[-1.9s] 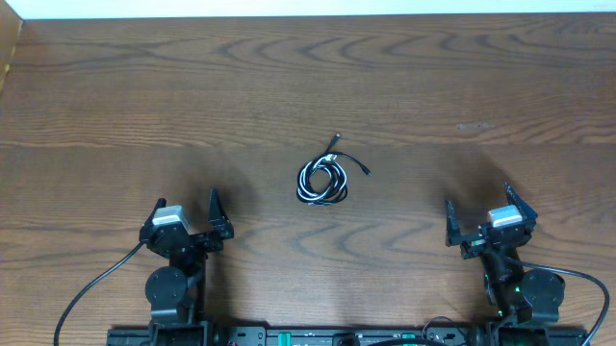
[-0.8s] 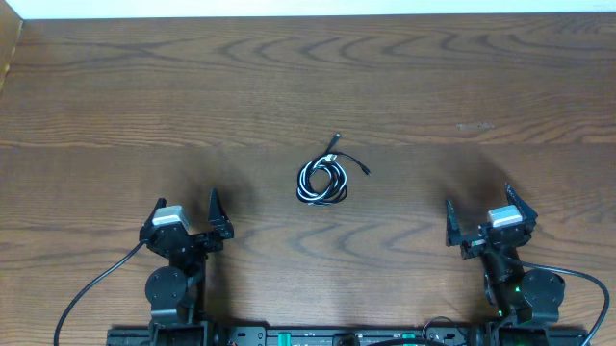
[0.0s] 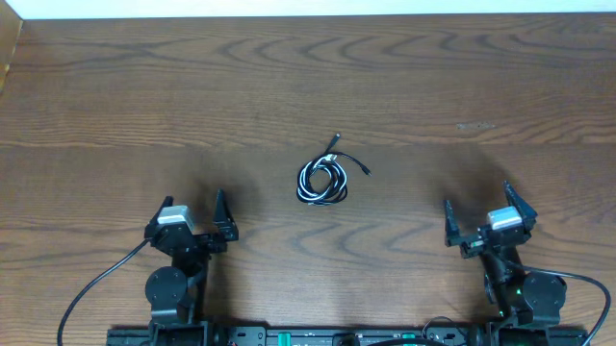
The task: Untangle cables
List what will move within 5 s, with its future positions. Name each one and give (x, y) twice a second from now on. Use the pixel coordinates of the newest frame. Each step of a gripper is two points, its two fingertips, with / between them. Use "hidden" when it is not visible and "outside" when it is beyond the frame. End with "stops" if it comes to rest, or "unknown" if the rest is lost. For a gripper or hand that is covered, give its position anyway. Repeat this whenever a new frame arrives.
robot's left gripper: (176, 198)/(224, 194) (192, 191)/(239, 194) (192, 170)/(239, 172) (192, 165)/(240, 168) (199, 152)/(248, 163) (234, 125)/(280, 141) (261, 140)/(300, 148) (291, 168)/(321, 168) (295, 185)/(317, 181) (316, 200)/(335, 192) (312, 205)/(325, 187)
robot's right gripper: (445, 200)/(499, 184) (432, 208)/(483, 185) (429, 211)/(478, 186) (428, 208)/(476, 181) (429, 176)/(474, 151) (430, 146)/(472, 125) (427, 142)/(467, 128) (426, 142)/(466, 131) stops

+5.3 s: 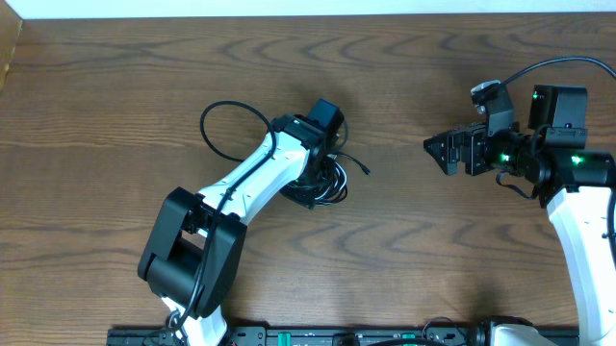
black cable: (325, 177) (328, 178) (333, 179) (337, 176) (342, 174) (337, 164) (333, 156) (335, 158) (332, 163) (335, 164) (322, 161)
white cable: (322, 180) (325, 180) (329, 181) (333, 177) (337, 173) (336, 161) (334, 151) (334, 153) (329, 159) (330, 160) (315, 158)
robot's left gripper: (309, 204)/(321, 185) (317, 212)/(329, 194) (319, 204)/(326, 195) (335, 176)/(337, 176) (349, 134)/(351, 135) (350, 123)/(352, 123) (348, 117)/(350, 118) (349, 116)/(350, 116) (348, 118)/(349, 118) (348, 119)/(350, 119) (330, 106)/(332, 106)
robot's right gripper: (425, 143)/(465, 133) (426, 143)/(465, 133) (425, 143)/(465, 133) (426, 143)/(465, 133) (417, 135)/(454, 125) (410, 126)/(446, 118) (386, 127)/(419, 116) (361, 123)/(382, 119) (348, 128)/(358, 131) (351, 133)/(351, 133) (363, 138)/(363, 138)

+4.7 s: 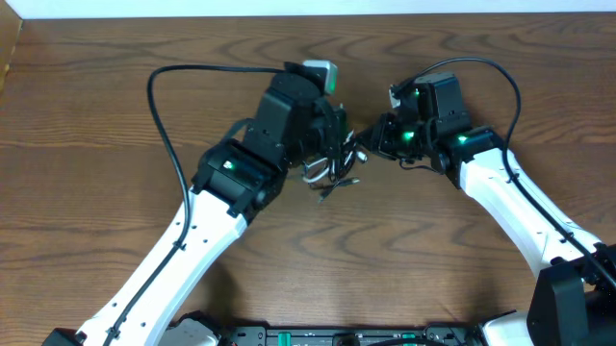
black cable: (337, 165) (313, 159) (315, 161) (326, 155) (347, 143) (369, 121) (353, 125) (336, 142) (332, 155) (323, 161) (318, 161)
white cable: (330, 161) (305, 157) (318, 154) (324, 145) (347, 128) (373, 104) (351, 110) (331, 128) (330, 144) (317, 154) (310, 159)
robot's left gripper: (340, 113)/(342, 113) (332, 111)/(334, 111) (341, 120)/(342, 120) (334, 113)/(335, 113) (369, 99)/(370, 99) (377, 96)/(378, 96) (361, 69)/(361, 69) (357, 85)/(358, 85) (344, 109)/(346, 109) (307, 151)/(309, 150) (289, 155)/(322, 155)
robot's right gripper: (358, 139)/(358, 139) (364, 138)/(364, 138) (365, 143)/(366, 143) (346, 141)/(360, 139) (342, 129)/(357, 129) (359, 127)/(364, 128) (374, 130)/(374, 130) (357, 118)/(370, 117) (357, 121)/(369, 122) (360, 130)/(376, 132) (369, 128)/(388, 132)

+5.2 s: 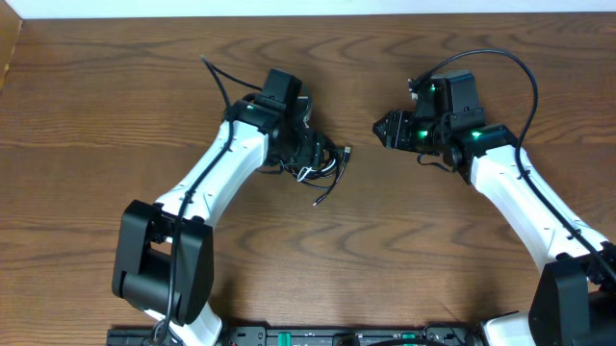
white cable: (310, 161) (308, 153) (307, 146) (299, 145) (306, 156) (333, 177) (333, 180) (332, 181) (331, 181) (333, 182) (334, 177)
robot's left gripper: (291, 156)/(321, 157) (295, 152)/(297, 151) (304, 126)/(305, 126) (318, 105)/(319, 105) (305, 141)/(306, 140) (255, 164)/(289, 161) (286, 153)/(318, 160) (305, 153)/(326, 161) (302, 163)/(318, 161) (311, 162)/(312, 162) (313, 156)/(314, 156)
robot's right gripper: (375, 128)/(394, 132) (367, 130)/(388, 133) (346, 137)/(361, 140) (332, 138)/(345, 136) (327, 144)/(340, 142) (353, 139)/(369, 142) (372, 135)/(390, 141) (374, 136)/(392, 142) (374, 136)/(393, 142) (374, 136)/(393, 142) (360, 136)/(379, 138)

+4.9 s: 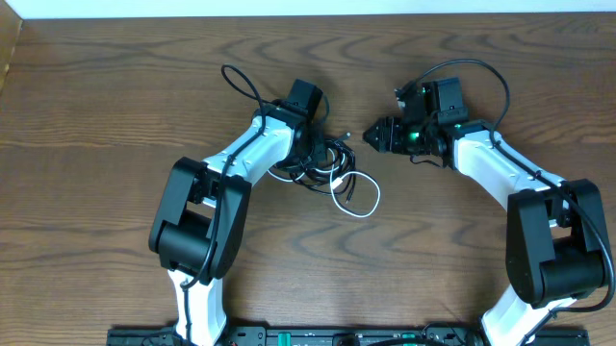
black cable: (323, 166) (325, 149) (322, 145) (319, 145) (316, 148) (312, 155) (308, 154) (308, 152) (310, 153) (312, 153) (316, 148)
white cable: (334, 181) (336, 165) (334, 159) (333, 158) (333, 159) (333, 160) (327, 159) (322, 161) (325, 162) (328, 163) (323, 158)
robot's left gripper: (311, 160)/(313, 160) (320, 132)/(321, 132) (320, 133)/(322, 132) (316, 129)/(317, 128) (325, 130)/(326, 129) (317, 127)/(318, 126) (301, 128)/(307, 124) (293, 137)/(301, 133) (288, 147)/(301, 136) (300, 143)/(301, 142) (320, 125)/(321, 124)
robot's right gripper: (364, 136)/(383, 139) (352, 136)/(369, 137) (333, 139)/(348, 137) (319, 142)/(330, 137) (316, 144)/(322, 140) (319, 142)/(319, 142) (330, 133)/(330, 133) (339, 135)/(347, 134) (362, 131)/(373, 131) (360, 131)/(374, 132) (344, 135)/(359, 135)

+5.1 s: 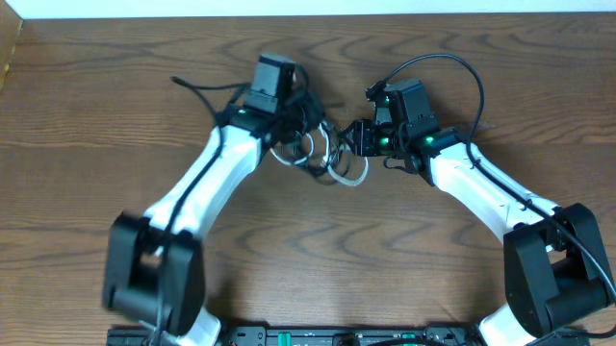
black cable: (318, 145) (310, 131) (311, 127) (321, 144) (320, 151) (318, 162) (321, 165) (321, 152) (324, 146) (320, 139) (317, 134)
white cable: (321, 155) (314, 139) (317, 134) (316, 150) (312, 156) (319, 163) (326, 168) (330, 152) (330, 144) (319, 129) (311, 116)
robot's left gripper: (321, 112)/(323, 111) (320, 93)/(322, 92) (322, 94)/(323, 93) (333, 113)/(334, 112) (339, 112)/(340, 111) (338, 112)/(339, 111) (336, 112)/(338, 111) (337, 106)/(339, 106) (341, 107)/(342, 106) (324, 75)/(325, 75) (301, 60)/(301, 60)
robot's right gripper: (344, 135)/(359, 135) (333, 129)/(350, 126) (334, 129)/(352, 126) (341, 123)/(360, 121) (336, 123)/(354, 120) (332, 129)/(346, 122) (335, 137)/(342, 128) (333, 144)/(339, 136) (335, 141)/(337, 138) stops

